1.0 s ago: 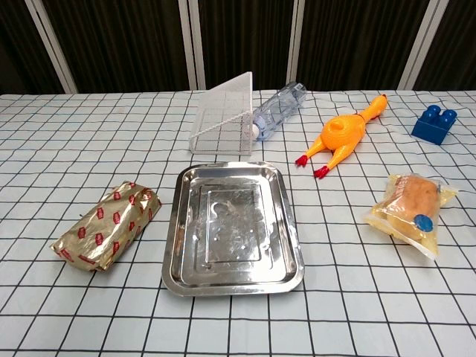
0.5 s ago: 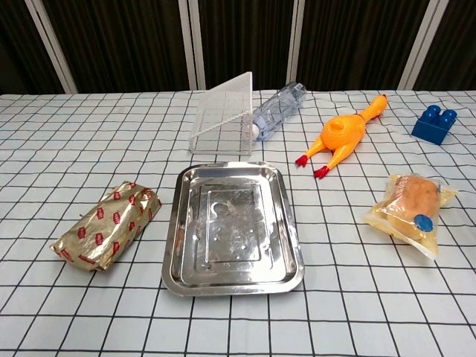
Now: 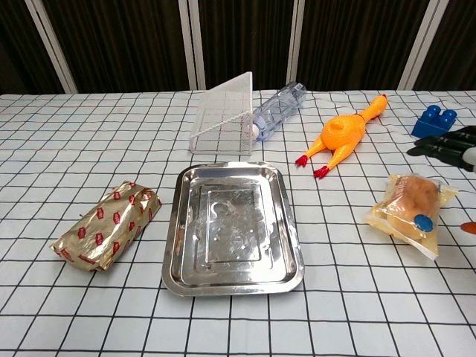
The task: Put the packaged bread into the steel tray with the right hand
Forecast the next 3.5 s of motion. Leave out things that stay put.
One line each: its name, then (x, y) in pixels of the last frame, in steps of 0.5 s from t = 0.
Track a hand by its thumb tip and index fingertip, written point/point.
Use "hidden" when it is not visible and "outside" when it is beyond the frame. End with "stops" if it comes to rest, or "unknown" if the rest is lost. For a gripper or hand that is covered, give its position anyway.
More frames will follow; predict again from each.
packaged bread in clear yellow wrapper: (411, 209) (408, 210) (411, 208) (391, 198) (309, 185) (248, 197) (231, 205) (231, 205)
right robot hand: (462, 227)/(408, 152) (418, 231)/(361, 170) (403, 229)/(380, 203) (381, 216)/(360, 192) (304, 198)/(277, 168) (257, 197)/(209, 143) (277, 187)/(225, 120) (316, 173)/(263, 102)

